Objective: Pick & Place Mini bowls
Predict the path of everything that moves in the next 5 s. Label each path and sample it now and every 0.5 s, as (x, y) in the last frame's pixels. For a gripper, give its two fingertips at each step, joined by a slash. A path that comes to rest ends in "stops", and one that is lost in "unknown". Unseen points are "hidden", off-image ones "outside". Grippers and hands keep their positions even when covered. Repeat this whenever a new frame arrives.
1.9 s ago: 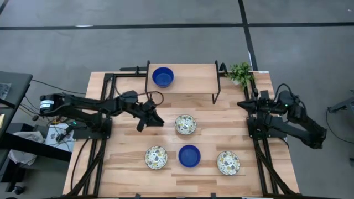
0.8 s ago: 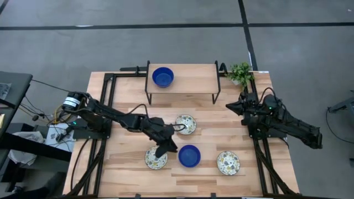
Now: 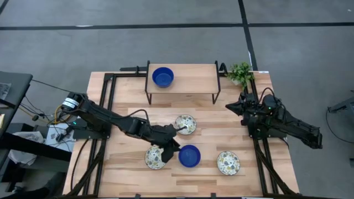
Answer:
robot's left gripper: (181, 147)/(181, 150) (190, 146)/(192, 149) (186, 146)/(188, 149) (181, 148)/(184, 150) (182, 148)/(184, 150) (181, 148)/(185, 151) (181, 148)/(186, 153) (179, 148)/(184, 152) (179, 148)/(183, 152) (180, 148)/(184, 153) (182, 148)/(185, 150)

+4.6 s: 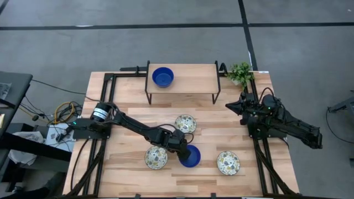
blue bowl: (189, 156) (189, 156) (190, 157) (187, 142) (184, 121) (175, 77) (165, 59) (163, 60) (162, 69) (162, 75) (162, 76)
robot's left gripper: (180, 148)/(185, 152) (182, 148)/(184, 150) (184, 152)/(184, 152) (186, 146)/(186, 146) (178, 114)/(178, 114) (169, 71)/(169, 71) (158, 55)/(158, 55) (155, 56)/(155, 56) (154, 66)/(154, 66) (154, 70)/(154, 70) (154, 70)/(154, 70)

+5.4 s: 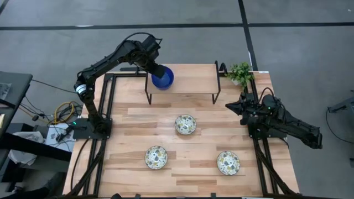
robot's left gripper: (155, 71)/(155, 71) (153, 70)/(157, 72) (152, 65)/(157, 68) (155, 75)/(158, 77) (159, 71)/(161, 73) (160, 105)/(162, 108) (155, 138)/(156, 142) (155, 158)/(156, 162) (151, 164)/(151, 168) stops

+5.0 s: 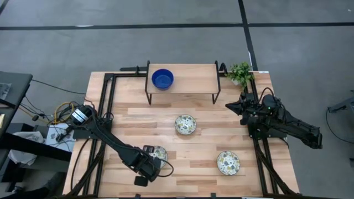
white patterned bowl: (156, 158) (156, 157) (156, 155) (155, 152) (169, 143) (172, 136) (176, 128) (178, 123) (179, 122) (182, 122) (184, 121)
robot's left gripper: (151, 166)/(150, 170) (151, 164)/(149, 168) (151, 164)/(150, 167) (153, 162)/(153, 162) (164, 152)/(164, 152) (172, 137)/(172, 137) (173, 131)/(173, 131) (174, 129)/(174, 130) (175, 129)/(175, 129) (178, 130)/(178, 130) (182, 127)/(182, 127)
robot's right gripper: (225, 105)/(225, 105) (225, 105)/(225, 105) (225, 105)/(225, 105) (225, 105)/(225, 105) (226, 108)/(226, 108) (211, 114)/(211, 114) (195, 112)/(196, 110) (188, 115)/(189, 110) (187, 114)/(188, 109) (188, 112)/(190, 108) (188, 112)/(190, 108)

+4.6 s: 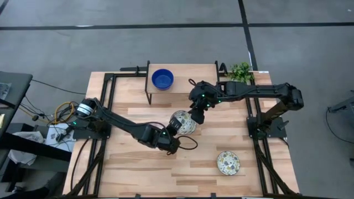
white patterned bowl: (182, 122) (184, 121) (186, 119) (188, 118) (193, 119) (197, 113) (198, 94) (199, 77) (197, 77) stops
robot's left gripper: (178, 129)/(178, 129) (182, 127)/(182, 127) (183, 128)/(182, 128) (185, 127)/(184, 127) (188, 124)/(187, 127) (181, 124)/(181, 127) (175, 133)/(177, 137) stops
robot's right gripper: (188, 113)/(190, 108) (189, 111)/(190, 107) (187, 113)/(188, 111) (188, 110)/(188, 109) (193, 110)/(193, 110) (199, 104)/(199, 104) (197, 81)/(197, 81) (198, 69)/(198, 69) (196, 72)/(196, 72) stops

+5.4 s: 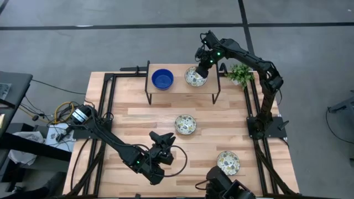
robot's left gripper: (174, 133)/(176, 137) (174, 133)/(176, 137) (175, 133)/(176, 137) (175, 133)/(176, 137) (177, 132)/(179, 137) (168, 116)/(170, 122) (154, 116)/(155, 121) (151, 117)/(152, 122) (144, 111)/(145, 116) (138, 112)/(139, 117) (135, 111)/(136, 116)
robot's right gripper: (195, 71)/(196, 71) (195, 71)/(196, 70) (196, 72)/(198, 68) (198, 67)/(200, 62) (206, 68)/(207, 65) (212, 67)/(212, 64) (221, 70)/(220, 66) (224, 83)/(223, 79) (229, 90)/(228, 86) (225, 107)/(225, 102) (208, 126)/(207, 122)

